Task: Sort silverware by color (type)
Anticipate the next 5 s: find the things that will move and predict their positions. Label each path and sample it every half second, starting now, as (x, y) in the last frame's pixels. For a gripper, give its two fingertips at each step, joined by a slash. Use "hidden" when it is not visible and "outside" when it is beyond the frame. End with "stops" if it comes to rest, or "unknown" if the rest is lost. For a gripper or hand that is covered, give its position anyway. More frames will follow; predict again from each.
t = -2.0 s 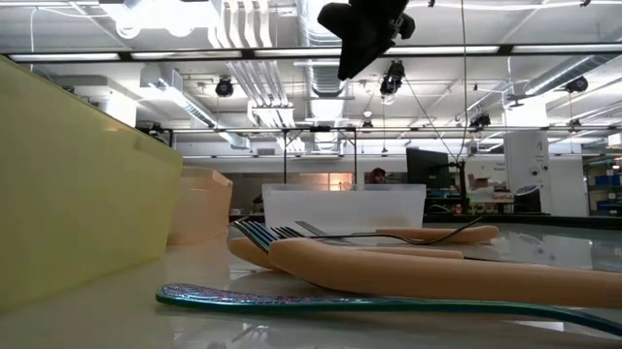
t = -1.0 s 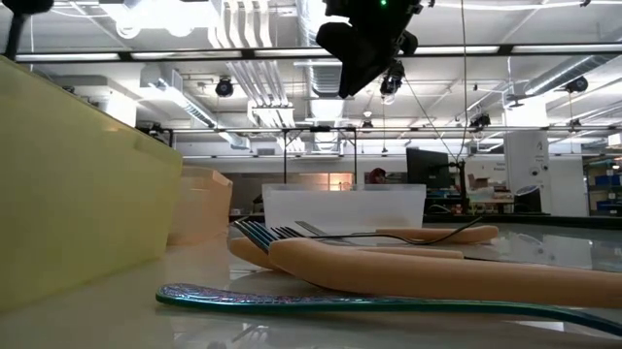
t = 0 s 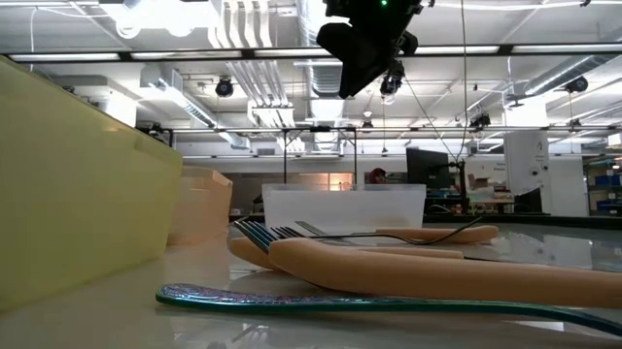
peach-handled knife: (408, 235) (408, 235) (408, 235) (408, 235) (408, 235) (408, 235) (408, 235) (404, 229) (383, 202) (363, 174) hidden
robot's left gripper: outside outside outside outside outside outside outside outside outside (158, 2)/outside outside
robot's right gripper: (346, 96)/(352, 94) (357, 103)/(362, 101) (359, 105)/(364, 102) (359, 109)/(364, 107) (398, 176)/(401, 176) (401, 210)/(404, 210) (398, 233)/(401, 231) (394, 227)/(394, 227) (358, 150)/(359, 150) (351, 170)/(351, 168) (368, 165)/(370, 167)

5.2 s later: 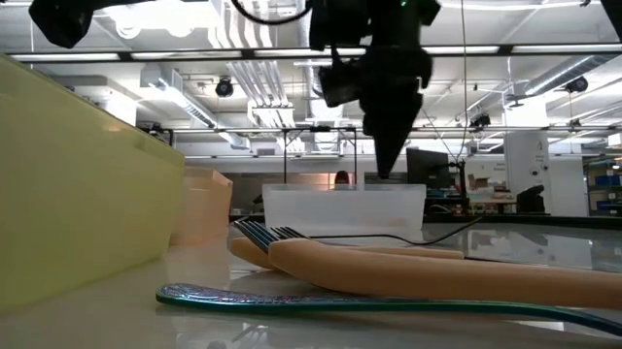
dark iridescent metal fork: (395, 237) (395, 237) (394, 236) (382, 225) (311, 88) (276, 36) (267, 18) (262, 6) (262, 6) (255, 5) hidden
robot's right gripper: (387, 170)/(386, 173) (376, 203)/(378, 203) (385, 241)/(386, 238) (380, 231)/(380, 231) (324, 91)/(324, 91) (267, 26)/(267, 26) (265, 1)/(265, 1) outside outside outside (333, 17)/(341, 19)

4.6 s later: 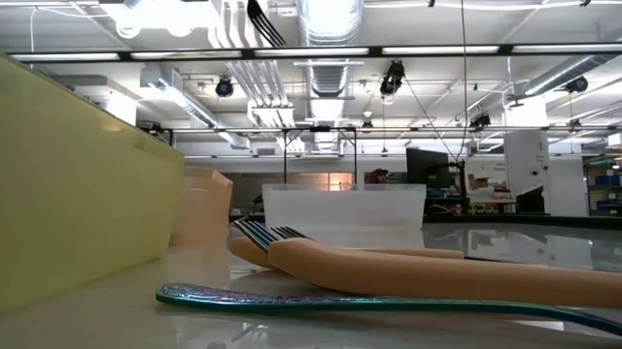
robot's right gripper: outside (348, 27)/(355, 30) (352, 41)/(359, 44) (351, 46)/(358, 48) (347, 44)/(354, 47) (344, 51)/(352, 53) (341, 54)/(349, 56) (341, 54)/(348, 55) (341, 54)/(348, 56) (351, 75)/(358, 76) (357, 86)/(363, 88)

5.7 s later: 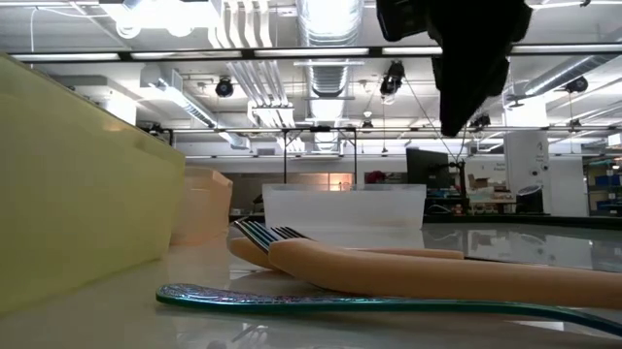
dark iridescent metal fork: (389, 250) (389, 250) (389, 253) (389, 255) (389, 255) (387, 248) (378, 199) (345, 44) (335, 3) (333, 3) (330, 3)
robot's right gripper: (453, 119)/(453, 129) (444, 212)/(444, 214) (425, 247)/(429, 249) (427, 231)/(431, 236) (437, 264)/(439, 264) (439, 282)/(438, 281) (392, 186)/(392, 186) (335, 23)/(335, 23) outside stops

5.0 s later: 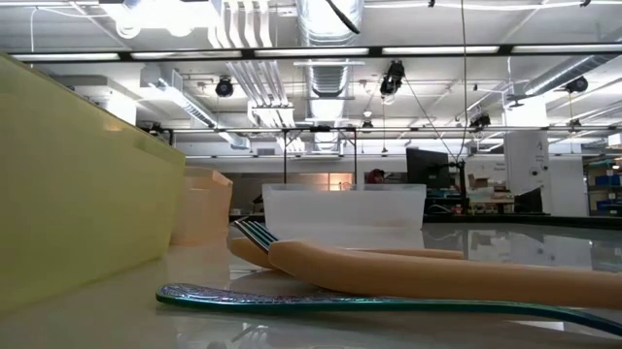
dark iridescent metal fork: (330, 3) (298, 7) (262, 12) hidden hidden hidden hidden hidden hidden hidden hidden
peach-handled fork: (413, 261) (413, 261) (413, 261) (413, 261) (413, 261) (413, 261) (413, 261) (410, 261) (407, 261) (404, 260) (349, 167)
robot's right gripper: outside outside outside (349, 35)/(356, 40) (401, 73)/(402, 86) (437, 75)/(434, 94) (490, 128)/(483, 144) (499, 220)/(485, 223) (487, 269)/(471, 263) (479, 268)/(477, 267) (403, 173)/(403, 173)

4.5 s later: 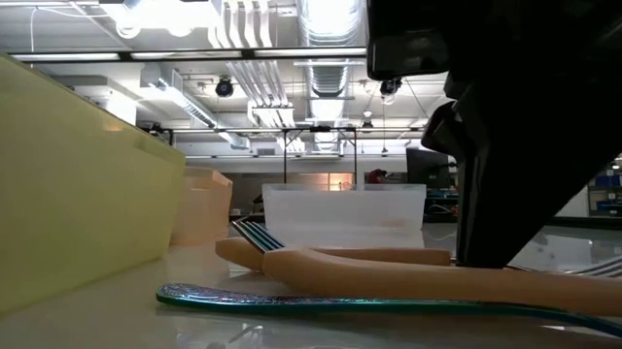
peach-handled fork: (403, 260) (345, 160) (348, 167) (352, 175) (354, 179) hidden hidden hidden hidden hidden hidden
shiny iridescent metal fork: (413, 265) (413, 265) (413, 265) (413, 265) (413, 265) (413, 265) (413, 265) (413, 265) (418, 266) (427, 264) (436, 262)
robot's right gripper: (478, 267)/(476, 266) (396, 164)/(396, 164) (370, 91)/(370, 91) (370, 160)/(370, 160) (364, 167)/(366, 166) (387, 108)/(386, 115) (455, 100)/(444, 112) (476, 206)/(459, 208) (459, 249)/(448, 243) (467, 257)/(459, 252) (478, 275)/(475, 272)

